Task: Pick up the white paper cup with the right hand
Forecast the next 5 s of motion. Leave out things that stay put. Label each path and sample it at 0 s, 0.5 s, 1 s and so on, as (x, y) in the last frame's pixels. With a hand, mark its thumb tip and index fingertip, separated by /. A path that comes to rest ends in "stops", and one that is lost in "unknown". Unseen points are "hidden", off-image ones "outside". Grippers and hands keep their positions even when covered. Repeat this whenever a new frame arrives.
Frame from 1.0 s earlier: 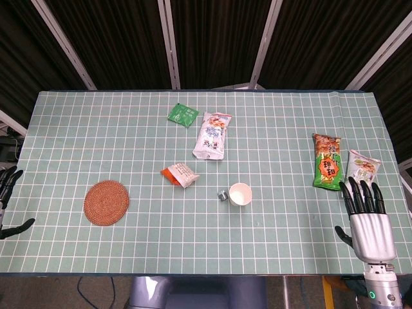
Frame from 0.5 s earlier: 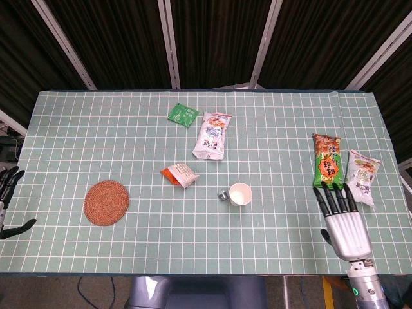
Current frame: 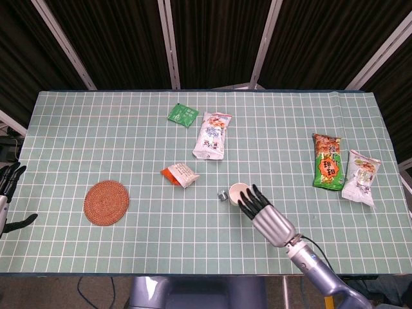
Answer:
white paper cup: (240, 194) (240, 194) (247, 190) (256, 189) (250, 195) (252, 199) (256, 203) (265, 205) (264, 203) stops
right robot hand: (254, 216)/(239, 201) (248, 210)/(219, 201) (259, 203)/(225, 192) (261, 200)/(237, 192) (256, 205)/(239, 183) (257, 208)/(244, 185) (264, 216)/(245, 182) (264, 217)/(232, 199) (265, 218)/(232, 209) (272, 213)/(237, 202) (267, 210)/(241, 200)

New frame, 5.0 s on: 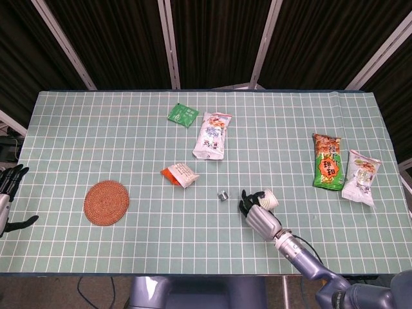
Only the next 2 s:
white paper cup: (266, 201) (250, 197) (238, 185) (227, 186) (223, 190)
right robot hand: (268, 211)/(242, 201) (251, 206)/(233, 186) (236, 193)/(229, 167) (225, 193)/(221, 166) (220, 197)/(216, 169)

